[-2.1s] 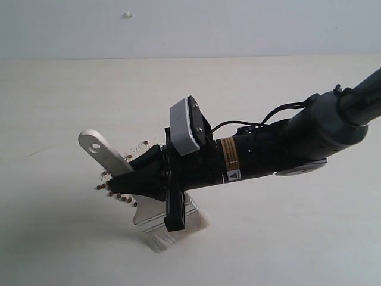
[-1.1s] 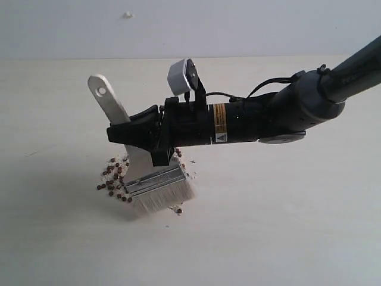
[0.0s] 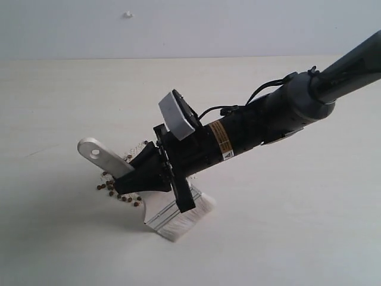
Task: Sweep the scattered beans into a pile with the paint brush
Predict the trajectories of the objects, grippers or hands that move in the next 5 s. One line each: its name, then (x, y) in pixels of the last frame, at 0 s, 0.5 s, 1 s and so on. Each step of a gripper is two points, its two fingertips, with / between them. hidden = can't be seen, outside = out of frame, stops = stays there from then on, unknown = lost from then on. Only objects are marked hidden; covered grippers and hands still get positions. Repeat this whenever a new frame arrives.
white paint brush: (149, 192) (137, 171) (102, 148) (67, 125) (49, 111) (91, 133) (114, 136) (115, 139) (88, 150) (91, 155) (82, 163)
brown beans with white grains: (146, 176) (146, 175) (146, 175) (146, 175) (146, 175) (146, 175) (150, 174) (155, 173) stops
robot's right gripper: (114, 191)/(114, 185) (103, 169)/(103, 164) (92, 137)/(93, 133) (49, 109)/(53, 104) (26, 72)/(34, 70) (89, 100)/(96, 100) (122, 101)/(129, 100) (120, 86)/(127, 86) (78, 114)/(86, 113) (86, 113)/(94, 112) (72, 127)/(80, 125)

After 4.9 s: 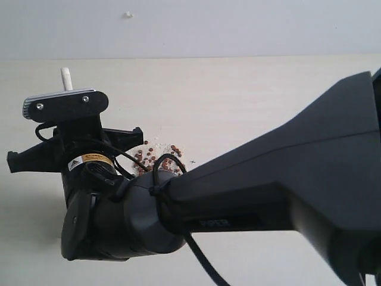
white paint brush: (80, 162) (89, 167) (98, 171) (107, 176) (120, 157) (128, 160) (130, 172) (124, 155) (125, 161) (158, 138) (201, 100)
robot's right gripper: (67, 121)/(75, 120) (103, 122)/(110, 120) (85, 106)/(92, 103) (86, 148)/(93, 143) (106, 123)/(112, 119) (72, 154)/(78, 148) (104, 158)/(108, 152) (97, 145)/(102, 140) (80, 152)/(85, 146) (92, 137)/(98, 131) (199, 76)/(205, 73)

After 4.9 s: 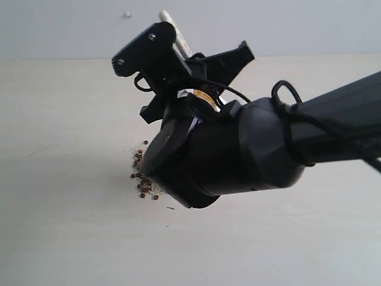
white paint brush: (201, 94) (199, 125) (192, 144) (177, 135) (158, 117) (141, 99) (135, 81) (136, 104) (139, 103) (132, 108) (128, 122)
robot's right gripper: (191, 66)/(197, 62) (194, 108)/(199, 105) (182, 116)/(188, 113) (154, 113)/(160, 110) (159, 89)/(165, 87) (111, 81)/(115, 75) (102, 75)/(104, 67) (106, 104)/(105, 97) (114, 106)/(113, 100) (105, 110)/(105, 103) (102, 127)/(101, 120)

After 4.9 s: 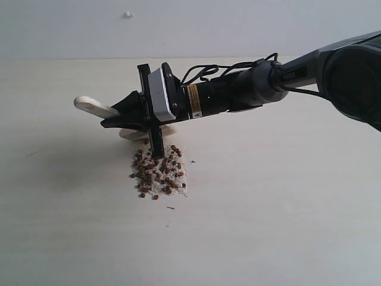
white paint brush: (127, 120) (130, 129) (125, 116) (126, 117) (114, 118) (107, 118) (123, 116) (140, 114) (158, 111) (177, 107) (196, 102)
robot's right gripper: (101, 124)/(100, 118) (104, 136)/(103, 130) (97, 116)/(97, 110) (100, 120)/(99, 114) (78, 149)/(77, 142) (78, 117)/(77, 111) (116, 102)/(117, 96) (122, 111)/(124, 107) (124, 122)/(126, 117) (151, 85)/(154, 80) (191, 75)/(196, 71)

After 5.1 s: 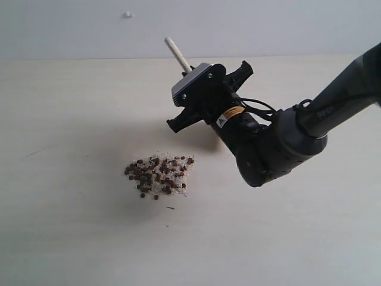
white paint brush: (199, 101) (181, 127) (162, 137) (162, 127) (197, 83) (179, 79) (149, 85) (115, 118) (106, 126) (119, 128) (125, 94)
robot's right gripper: (184, 76)/(189, 72) (164, 104)/(168, 99) (138, 120)/(142, 115) (136, 109)/(141, 105) (174, 62)/(180, 59) (246, 8)/(255, 6) (142, 18)/(150, 18) (96, 86)/(102, 86) (91, 91)/(98, 90) (115, 101)/(121, 100) (139, 84)/(146, 86)

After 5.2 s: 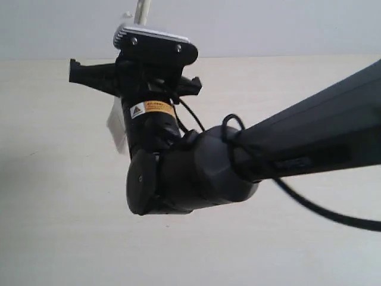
white paint brush: (128, 80) (231, 80) (274, 98) (277, 124) (256, 152) (254, 167) (251, 178) (245, 182) (241, 186) stops
robot's right gripper: (127, 40)/(136, 41) (223, 61)/(230, 60) (250, 73)/(256, 72) (250, 104)/(255, 103) (235, 144)/(239, 147) (230, 149)/(235, 151) (233, 149)/(238, 151) (219, 159)/(224, 161) (280, 100)/(311, 99) (336, 116)/(336, 116) (342, 119)/(342, 119)

